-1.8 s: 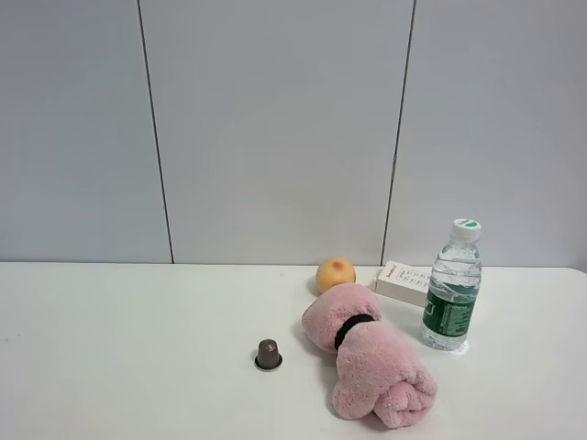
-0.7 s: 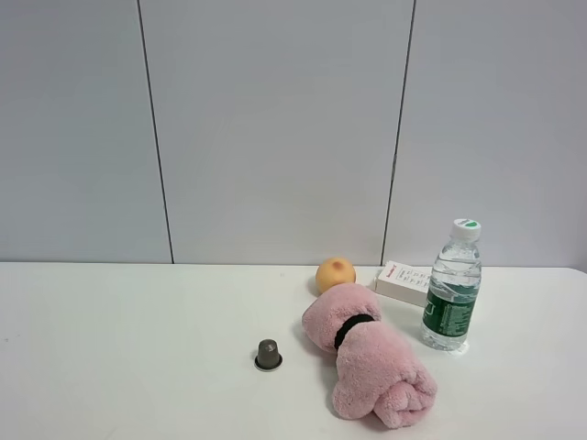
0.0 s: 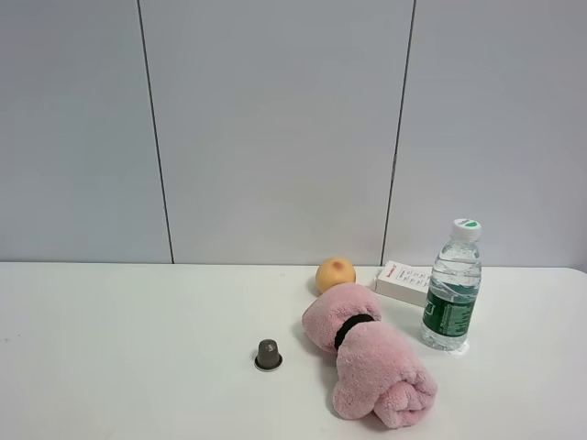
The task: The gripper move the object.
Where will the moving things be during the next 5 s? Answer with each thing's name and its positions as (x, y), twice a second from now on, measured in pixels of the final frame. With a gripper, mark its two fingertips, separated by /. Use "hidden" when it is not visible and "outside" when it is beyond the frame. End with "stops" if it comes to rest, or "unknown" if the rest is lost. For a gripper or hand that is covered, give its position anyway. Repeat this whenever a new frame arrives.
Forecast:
black robot gripper: outside outside outside outside outside (540, 282)/(585, 257) (497, 301)/(553, 275) (460, 317)/(523, 291) (450, 305)/(511, 283) (436, 295)/(493, 272) (423, 298)/(473, 276)

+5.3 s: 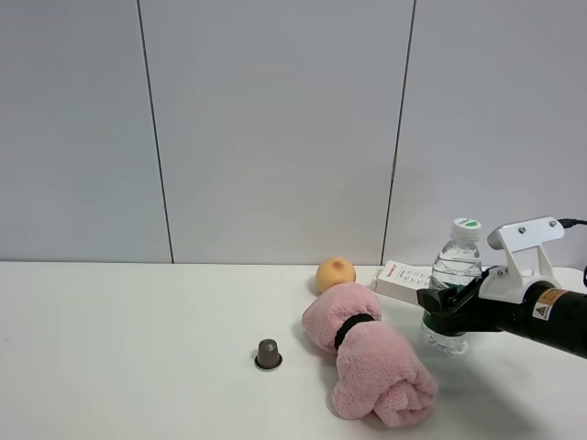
clear water bottle with green label: (454, 287) (457, 271) (446, 199) (336, 164) (270, 225) (249, 255) (251, 263) (260, 268) stops
black robot gripper: (418, 296)/(465, 278) (425, 280)/(458, 267) (413, 214)/(444, 203) (305, 181)/(330, 166) (242, 250)/(260, 227) (222, 284)/(237, 257) (221, 285)/(234, 260) (219, 249)/(226, 229) (218, 195)/(224, 170) outside outside

